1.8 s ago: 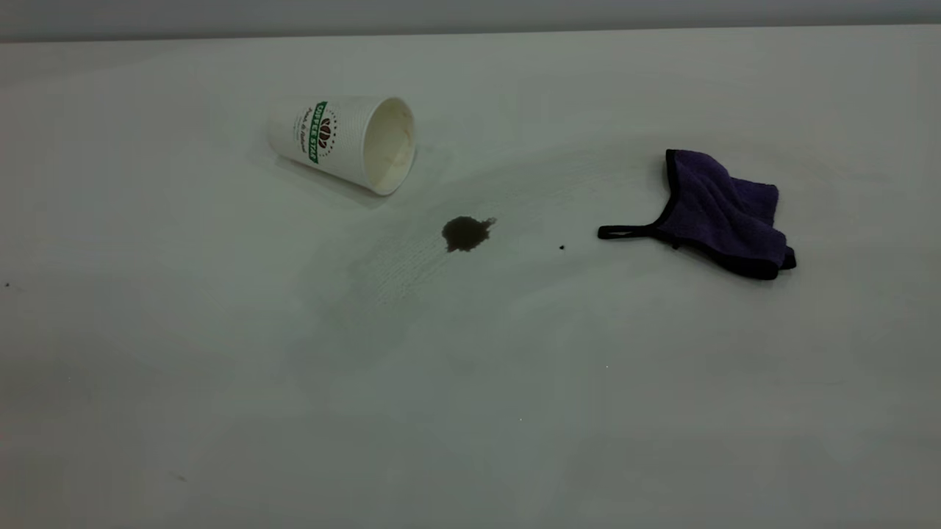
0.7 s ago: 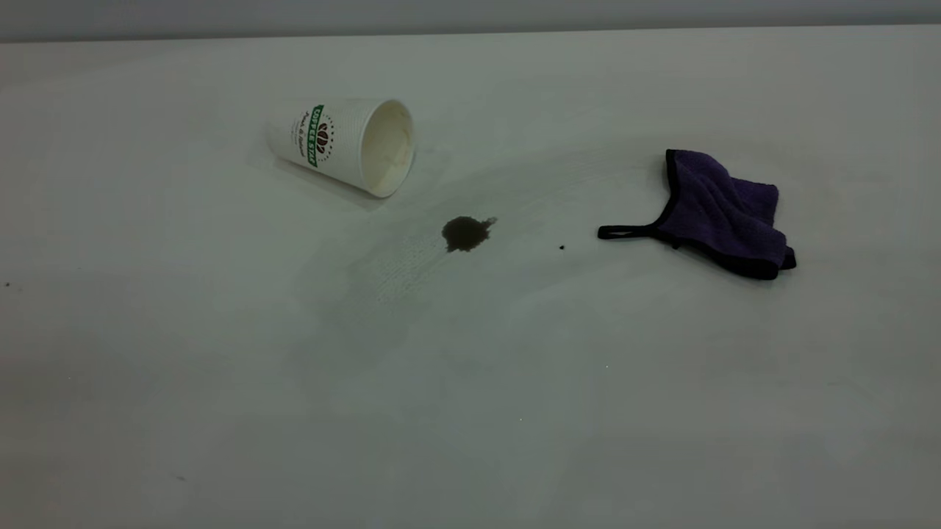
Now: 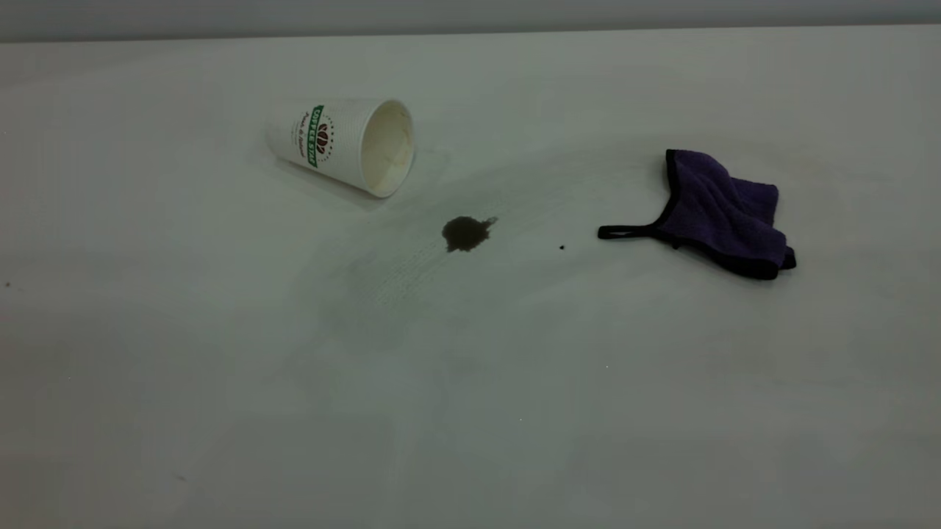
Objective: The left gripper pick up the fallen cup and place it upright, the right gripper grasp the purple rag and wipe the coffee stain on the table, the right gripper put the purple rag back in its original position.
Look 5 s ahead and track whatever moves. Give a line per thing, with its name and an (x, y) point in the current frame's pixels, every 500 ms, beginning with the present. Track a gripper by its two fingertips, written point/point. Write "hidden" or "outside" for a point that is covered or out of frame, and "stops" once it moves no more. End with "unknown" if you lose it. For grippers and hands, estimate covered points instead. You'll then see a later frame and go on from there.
white paper cup: (344, 145) (344, 145) (344, 145) (344, 145) (344, 145) (341, 110) (342, 50) (351, 73) (360, 96) (365, 107) (365, 107)
left gripper: outside outside outside outside (385, 129)/(445, 148) (380, 109)/(407, 118) (391, 44)/(403, 39) (370, 59)/(366, 55) (348, 74)/(329, 70) outside outside

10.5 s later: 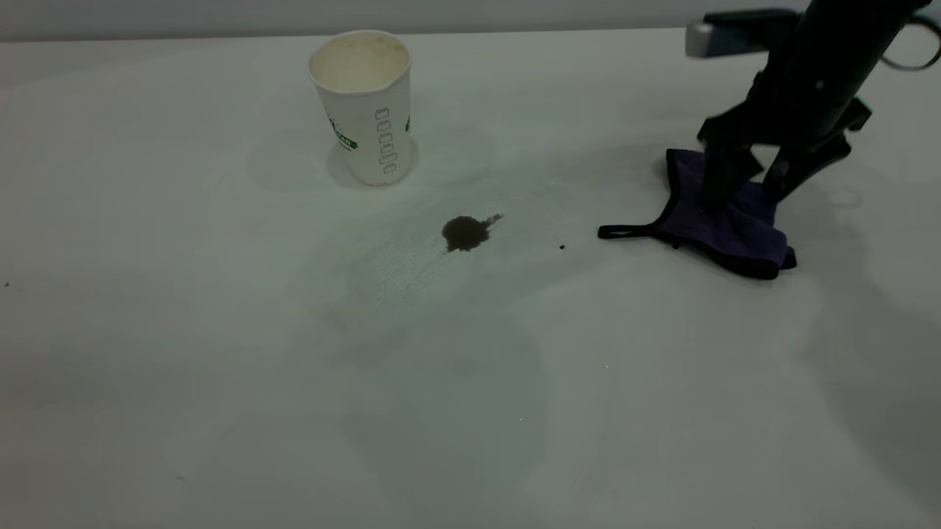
purple rag: (718, 216) (700, 212) (656, 210) (591, 209) (526, 207) (514, 241) (678, 192) (723, 177) stops
right gripper: (712, 209)/(769, 203) (690, 209)/(718, 209) (644, 208)/(659, 211) (579, 207)/(594, 210) (514, 206)/(529, 209) (507, 238)/(520, 239) (655, 183)/(700, 185) (759, 54)/(837, 34) outside outside outside

